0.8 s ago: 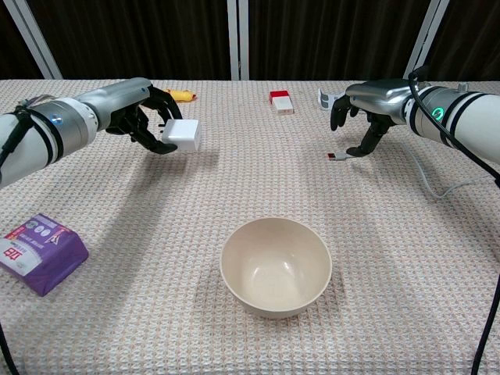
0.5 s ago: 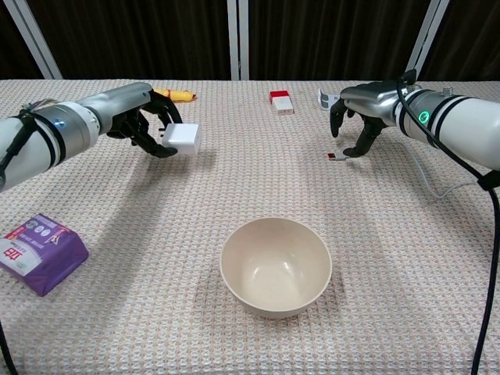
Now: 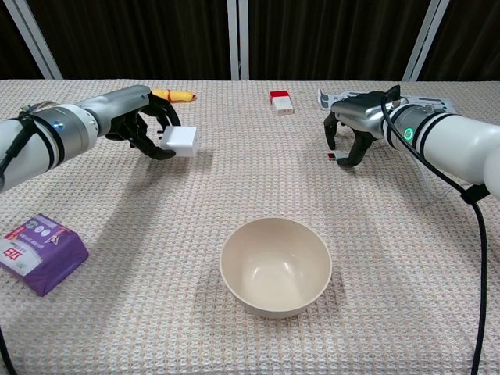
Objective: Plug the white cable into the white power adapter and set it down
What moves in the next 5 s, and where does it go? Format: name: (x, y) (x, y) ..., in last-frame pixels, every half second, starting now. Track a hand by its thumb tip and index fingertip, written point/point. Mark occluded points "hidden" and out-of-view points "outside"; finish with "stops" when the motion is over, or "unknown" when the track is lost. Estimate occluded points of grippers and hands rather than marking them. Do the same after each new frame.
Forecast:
white power adapter: (180, 141) (177, 141) (176, 141) (174, 136) (174, 120) (185, 109) (202, 105) (211, 101) (217, 99) (217, 98) (213, 100)
white cable: (419, 166) (419, 166) (418, 166) (417, 162) (412, 160) (392, 168) (366, 183) (352, 188) (348, 188) (346, 188) (344, 188)
left robot hand: (173, 154)/(177, 127) (171, 153)/(176, 127) (170, 153)/(174, 127) (168, 148)/(173, 122) (168, 133)/(172, 106) (179, 122)/(183, 95) (194, 117)/(199, 90) (204, 113)/(208, 86) (210, 111)/(214, 84) (210, 110)/(214, 83) (207, 114)/(213, 85)
right robot hand: (340, 162)/(332, 148) (341, 162)/(337, 151) (340, 162)/(338, 151) (337, 152)/(336, 141) (330, 130)/(329, 118) (307, 115)/(306, 103) (275, 111)/(274, 100) (255, 110)/(256, 99) (249, 108)/(250, 97) (244, 107)/(245, 96) (239, 109)/(241, 97)

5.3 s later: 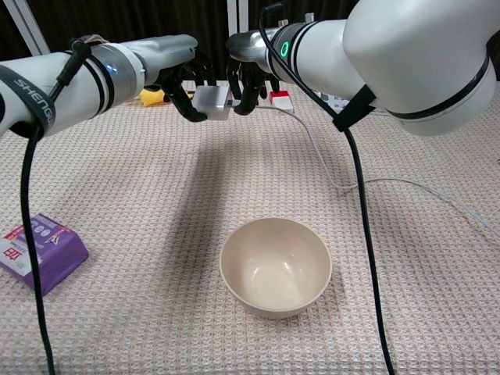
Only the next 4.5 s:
white power adapter: (211, 102) (212, 105) (212, 104) (212, 104) (212, 106) (214, 107) (214, 104) (210, 113) (200, 133) (193, 146)
left robot hand: (205, 117)/(212, 87) (205, 120)/(215, 90) (206, 119)/(214, 89) (206, 119)/(214, 89) (206, 121)/(215, 90) (207, 122)/(218, 91) (207, 119)/(217, 89) (205, 127)/(213, 98) (195, 147)/(202, 118) (150, 133)/(164, 94)
right robot hand: (237, 110)/(237, 98) (237, 113)/(237, 101) (243, 113)/(238, 99) (247, 113)/(241, 100) (248, 113)/(245, 103) (246, 115)/(244, 105) (249, 121)/(239, 97) (258, 133)/(235, 77) (298, 118)/(276, 40) (404, 101)/(387, 14)

